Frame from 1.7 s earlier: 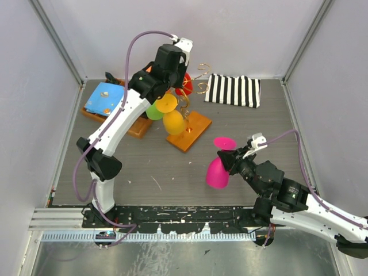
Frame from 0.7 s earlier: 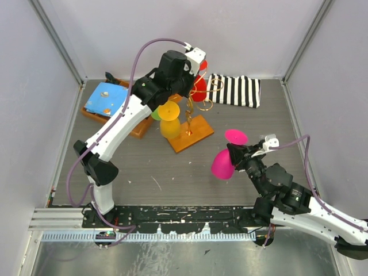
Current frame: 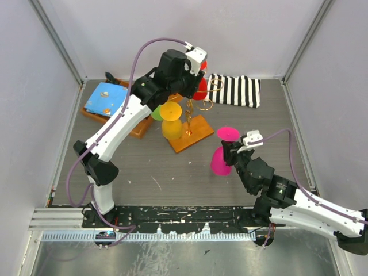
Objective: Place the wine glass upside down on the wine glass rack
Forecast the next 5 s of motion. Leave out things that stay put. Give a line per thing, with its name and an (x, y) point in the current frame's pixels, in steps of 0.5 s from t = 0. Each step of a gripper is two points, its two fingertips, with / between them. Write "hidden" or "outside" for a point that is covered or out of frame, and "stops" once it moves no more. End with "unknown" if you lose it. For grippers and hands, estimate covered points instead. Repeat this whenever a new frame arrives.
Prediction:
pink wine glass: (224, 153) (226, 135) (226, 118) (217, 115) (213, 114) (211, 113) (208, 112) (205, 112) (202, 114) (200, 117) (199, 118)
yellow wine glass: (172, 121) (172, 120) (173, 120) (173, 120) (172, 120) (172, 120) (172, 120) (171, 120) (168, 119) (167, 118) (165, 116)
red wine glass: (198, 80) (198, 80) (198, 79) (198, 79) (198, 79) (198, 79) (199, 80) (201, 81) (203, 82) (206, 83) (206, 84)
orange wine glass: (173, 84) (173, 84) (173, 84) (173, 84) (173, 84) (173, 84) (173, 84) (175, 83) (177, 83) (180, 82) (180, 81)
robot's left gripper: (190, 82)/(198, 88) (189, 81)/(200, 88) (181, 76)/(194, 84) (181, 79)/(195, 86) (183, 79)/(192, 83) (188, 82)/(192, 84) (189, 83)/(192, 85) stops
robot's right gripper: (223, 141)/(226, 140) (239, 118)/(242, 118) (224, 108)/(227, 106) (215, 107)/(217, 105) (210, 107)/(213, 105) (208, 107)/(210, 104) (206, 103)/(208, 101) (201, 106)/(203, 104) (198, 109)/(199, 106) (196, 110)/(197, 107) (194, 110)/(195, 108)

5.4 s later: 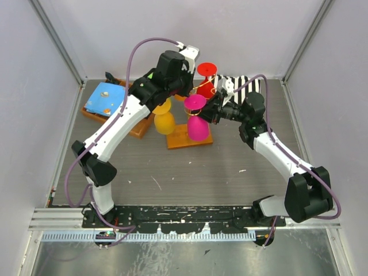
pink wine glass: (197, 119) (194, 120) (194, 123) (198, 122) (200, 122) (204, 122) (208, 128) (208, 137) (207, 144) (208, 142) (213, 139)
robot's left gripper: (190, 85)/(192, 86) (190, 85)/(192, 86) (190, 84)/(192, 85) (190, 84)/(194, 86) (187, 80)/(198, 84) (170, 78)/(185, 85) (169, 94)/(180, 114) (195, 117)/(196, 128) (200, 121)/(200, 126) (201, 122)/(201, 122) (202, 120)/(202, 120)
robot's right gripper: (191, 112)/(192, 109) (190, 111)/(192, 109) (192, 118)/(193, 115) (197, 113)/(199, 111) (199, 113)/(201, 111) (202, 113)/(204, 111) (207, 113)/(209, 112) (203, 124)/(205, 122) (202, 132)/(203, 130) (201, 132)/(204, 127) (204, 129)/(208, 123)

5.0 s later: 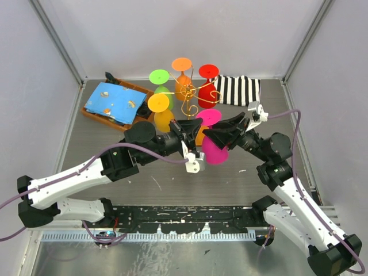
pink wine glass: (213, 139) (212, 137) (212, 136) (211, 134) (208, 127) (206, 124) (206, 124) (206, 124) (206, 124) (204, 125) (200, 124)
robot's left gripper: (203, 120)/(203, 120) (202, 119)/(202, 119) (201, 113)/(202, 121) (188, 109)/(193, 127) (168, 99)/(183, 122) (149, 77)/(170, 91) (175, 81)/(190, 87) (182, 81)/(190, 85) (186, 84)/(191, 86) (189, 85)/(189, 85) (189, 85)/(189, 85)
robot's right gripper: (204, 129)/(207, 123) (207, 124)/(208, 123) (207, 123)/(207, 122) (209, 120)/(210, 119) (206, 114)/(207, 113) (204, 111)/(205, 110) (204, 111)/(205, 110) (204, 112)/(205, 111) (204, 112)/(205, 111) (203, 113)/(204, 112) (197, 113)/(199, 112)

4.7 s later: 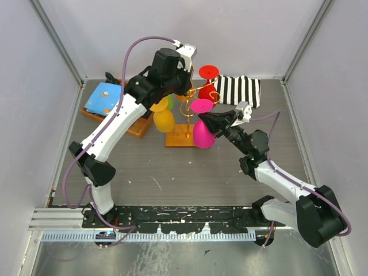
pink wine glass: (203, 125) (197, 123) (191, 122) (188, 124) (192, 128) (192, 126) (192, 124) stops
robot's left gripper: (189, 85)/(189, 85) (189, 85)/(189, 85) (189, 85)/(189, 85) (189, 85)/(189, 85) (190, 85)/(190, 85) (189, 85)/(189, 85) (190, 85)/(190, 85) (187, 81)/(199, 86) (163, 78)/(183, 86) (118, 114)/(140, 122) (109, 142)/(130, 145)
robot's right gripper: (200, 113)/(202, 112) (195, 111)/(196, 110) (188, 111)/(189, 110) (184, 113)/(185, 112) (190, 117)/(191, 116) (192, 115)/(193, 114) (190, 119)/(195, 114) (199, 127)/(207, 121) (207, 137)/(219, 129) (214, 140)/(232, 131) (225, 144)/(245, 137)

